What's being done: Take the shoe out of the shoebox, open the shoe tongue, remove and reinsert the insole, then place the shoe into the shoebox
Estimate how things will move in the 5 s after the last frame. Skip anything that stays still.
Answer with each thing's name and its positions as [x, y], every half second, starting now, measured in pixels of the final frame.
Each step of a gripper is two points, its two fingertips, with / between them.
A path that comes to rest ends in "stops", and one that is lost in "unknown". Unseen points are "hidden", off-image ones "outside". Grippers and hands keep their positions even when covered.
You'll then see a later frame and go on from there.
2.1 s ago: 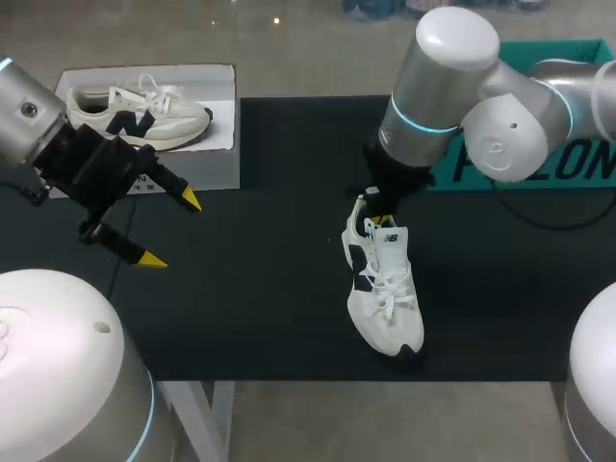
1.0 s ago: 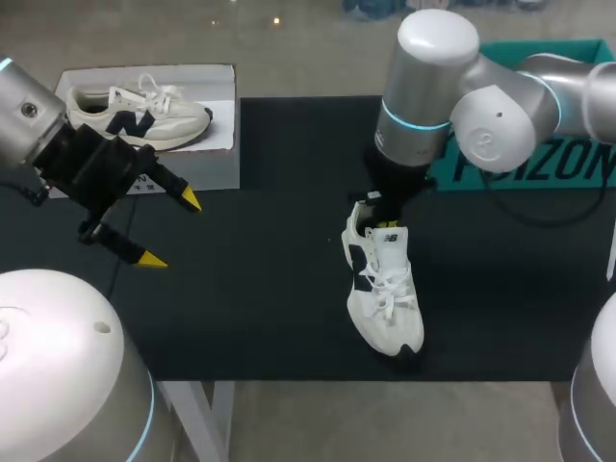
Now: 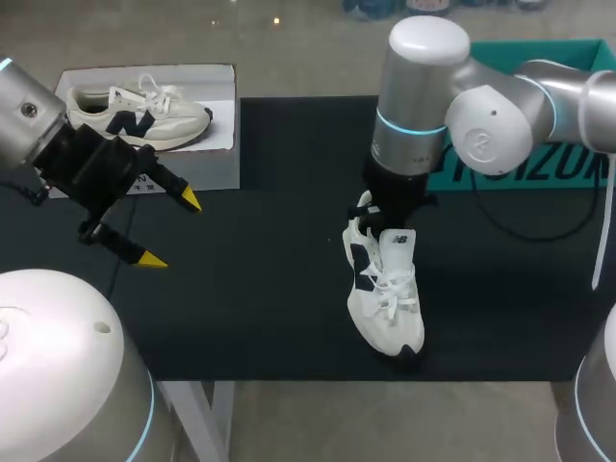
robot's right gripper: [382, 250]/[385, 249] [371, 250]/[393, 246] [363, 251]/[399, 244] [357, 245]/[400, 236] [360, 217]/[405, 207] [384, 228]/[406, 222] [391, 232]/[391, 232] [389, 237]/[391, 234] [376, 250]/[396, 219] [373, 250]/[388, 209] [368, 239]/[362, 195]

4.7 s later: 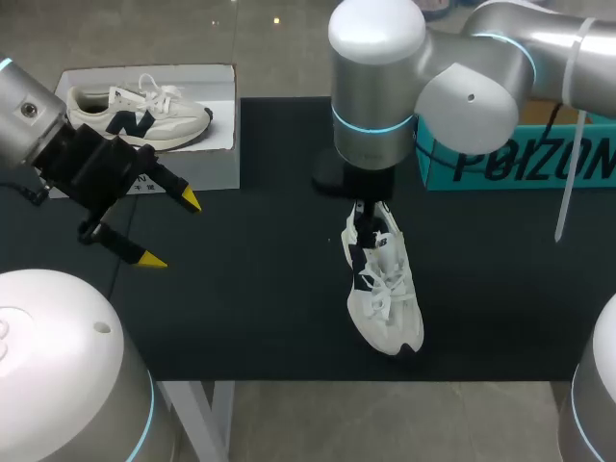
white sneaker with black logo: [381, 276] [381, 276] [381, 276] [381, 276] [381, 276] [381, 277] [382, 278] [383, 279] [388, 252] [404, 197] [416, 173]
robot's right gripper: [367, 248]/[374, 205] [376, 229]/[361, 187] [383, 210]/[370, 173] [377, 215]/[368, 180] [372, 221]/[365, 187] [373, 217]/[366, 183] [372, 207]/[369, 192] [371, 205]/[370, 202] [376, 174]/[376, 171] [401, 110]/[402, 107] [415, 83]/[415, 80]

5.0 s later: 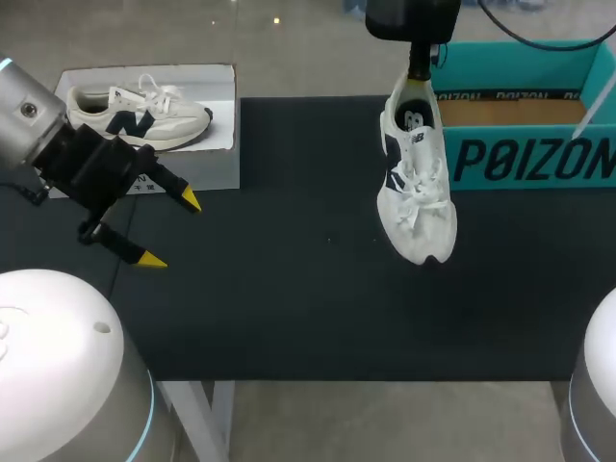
white sneaker with black logo: [416, 173] [416, 173] [430, 148] [461, 141] [469, 142] [473, 104] [513, 43] [520, 44] [525, 63] [520, 75] [517, 84]
robot's right gripper: [415, 83]/[415, 80] [415, 84]/[416, 81] [458, 63]/[460, 60] [526, 67]/[529, 65] [528, 70]/[531, 68] [545, 44]/[549, 43] [597, 9]/[601, 9] [599, 22]/[603, 23] [599, 41]/[603, 42] [590, 54]/[594, 55] [585, 64]/[588, 65]

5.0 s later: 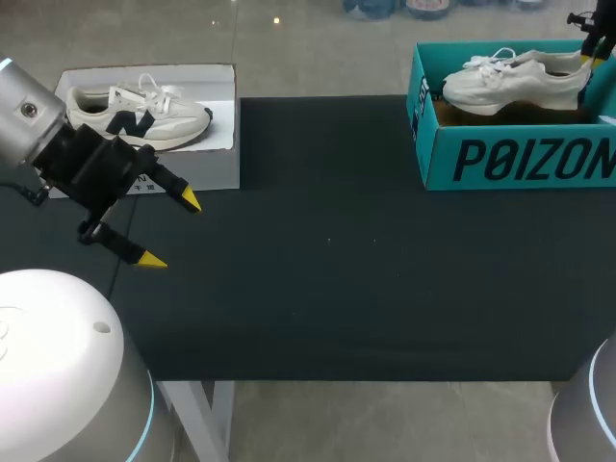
white sneaker with black logo: [517, 84] [513, 85] [518, 70] [529, 58] [534, 71] [534, 92] [534, 108] [533, 122] [528, 133] stops
robot's right gripper: [585, 64]/[588, 65] [580, 67]/[583, 68] [586, 48]/[589, 49] [607, 31]/[611, 32] [614, 48]/outside [610, 71]/[614, 72] [611, 90]/[614, 91] [604, 106]/[608, 107] [597, 125]/[601, 126] [596, 126]/[600, 127] [583, 107]/[614, 115]

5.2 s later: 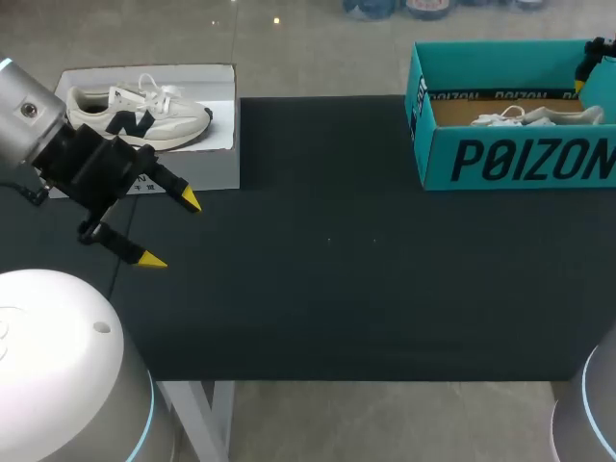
robot's left gripper: [195, 215]/[164, 264] [195, 215]/[164, 264] [195, 215]/[164, 264] [182, 202]/[143, 246] [126, 174]/[78, 205] [106, 165]/[56, 189] [107, 165]/[57, 188] [70, 134]/[16, 143] [42, 113]/outside [50, 91]/[3, 90] [66, 90]/[23, 88]
robot's right gripper: [578, 91]/outside [583, 64]/outside [594, 64]/outside stops

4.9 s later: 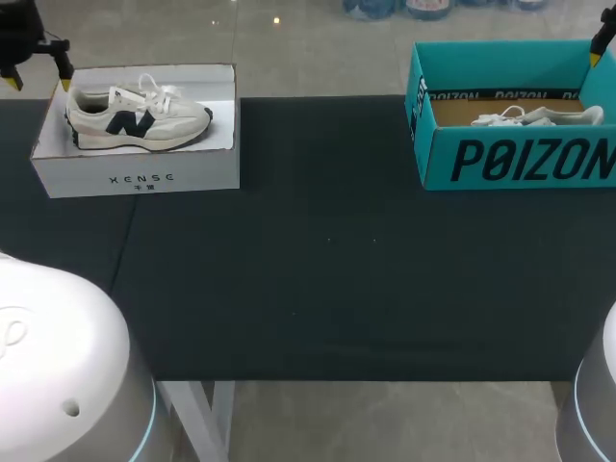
white sneaker with black logo: [136, 118] [136, 118] [136, 118] [136, 118] [136, 118] [136, 118] [138, 118] [133, 109] [132, 82] [161, 61] [217, 91]
robot's left gripper: [64, 89]/[20, 88] [78, 91]/[37, 89] [82, 98]/[42, 96] [88, 103]/[48, 101] [93, 101]/[53, 100] [87, 100]/[66, 100] [80, 102]/[70, 101] [71, 98]/[67, 98] [64, 69]/[60, 69] [88, 39]/[84, 38] [146, 60]/[142, 60]

